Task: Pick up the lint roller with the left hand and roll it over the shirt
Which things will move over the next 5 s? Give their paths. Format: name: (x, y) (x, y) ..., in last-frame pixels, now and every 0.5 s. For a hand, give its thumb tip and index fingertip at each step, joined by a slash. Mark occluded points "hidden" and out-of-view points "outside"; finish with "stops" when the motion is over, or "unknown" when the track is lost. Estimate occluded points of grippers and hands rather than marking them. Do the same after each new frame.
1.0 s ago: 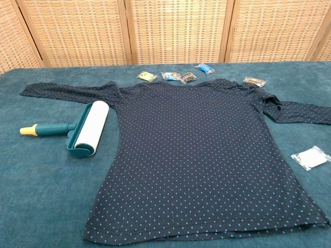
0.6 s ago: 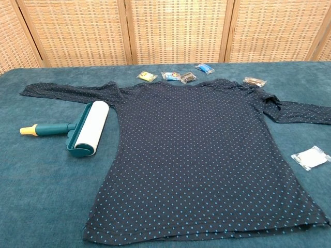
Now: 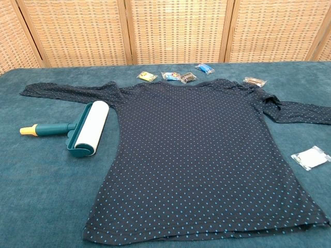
teal and white lint roller: (77, 130) (77, 130) (77, 130) (77, 130) (77, 130) (77, 130) (77, 130) (78, 130) (81, 125) (87, 106) (98, 104)
left five-fingered robot hand: outside outside outside (22, 117)/(26, 103) (32, 122)/(36, 109) (43, 128)/(47, 115) (55, 134)/(60, 120) (60, 139)/(64, 124) (64, 132)/(66, 120) (68, 111)/(71, 98) (79, 105)/(83, 92)

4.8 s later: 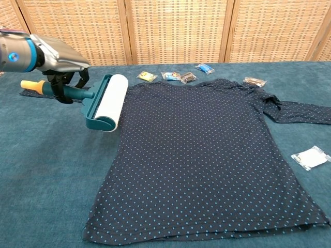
teal and white lint roller: (92, 100) (108, 110) (123, 120) (149, 128) (166, 132) (158, 132) (111, 126) (133, 131) (161, 125) (136, 111) (89, 106)
left five-fingered robot hand: (72, 102)/(76, 89) (89, 110)/(94, 97) (104, 118)/(111, 106) (127, 127)/(137, 114) (141, 131)/(152, 117) (132, 130)/(143, 117) (90, 127)/(100, 113) (112, 131)/(121, 118) (138, 127)/(147, 112) (115, 118)/(120, 102) (70, 113)/(74, 98)

